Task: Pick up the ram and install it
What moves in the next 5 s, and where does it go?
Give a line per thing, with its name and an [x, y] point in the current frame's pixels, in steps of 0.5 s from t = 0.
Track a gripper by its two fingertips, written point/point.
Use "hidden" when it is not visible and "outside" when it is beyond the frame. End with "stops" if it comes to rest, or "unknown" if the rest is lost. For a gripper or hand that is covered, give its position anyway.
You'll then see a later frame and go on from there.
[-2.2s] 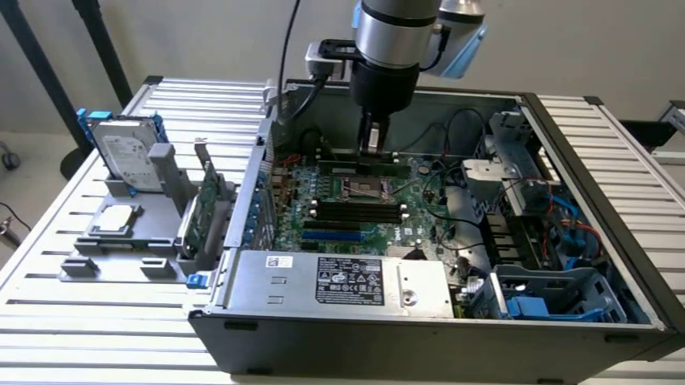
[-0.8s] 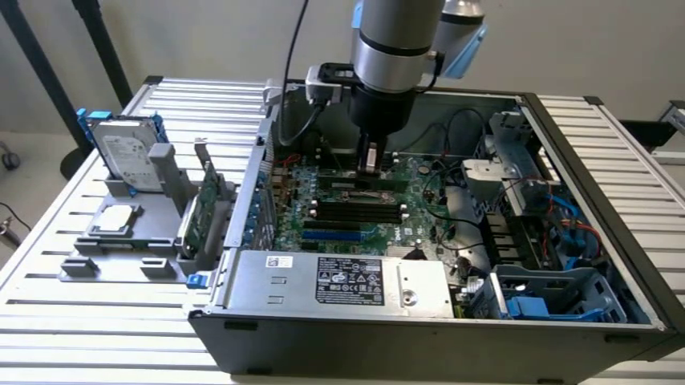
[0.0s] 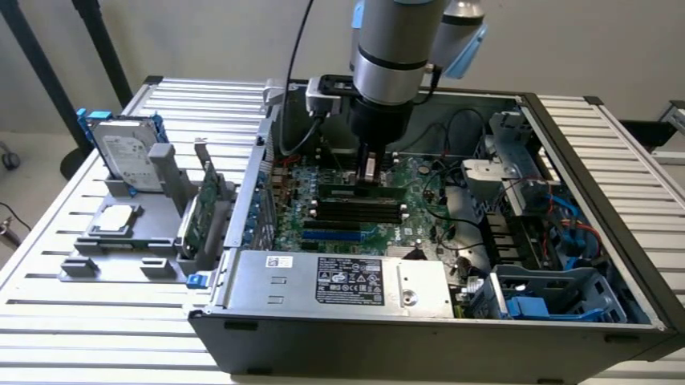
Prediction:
green RAM stick: [362, 192] [361, 195] [361, 198] [360, 201] [360, 204] stops
gripper: [361, 194]/[361, 195] [360, 198]/[360, 200] [360, 202]/[360, 204] [360, 204]/[360, 205] stops

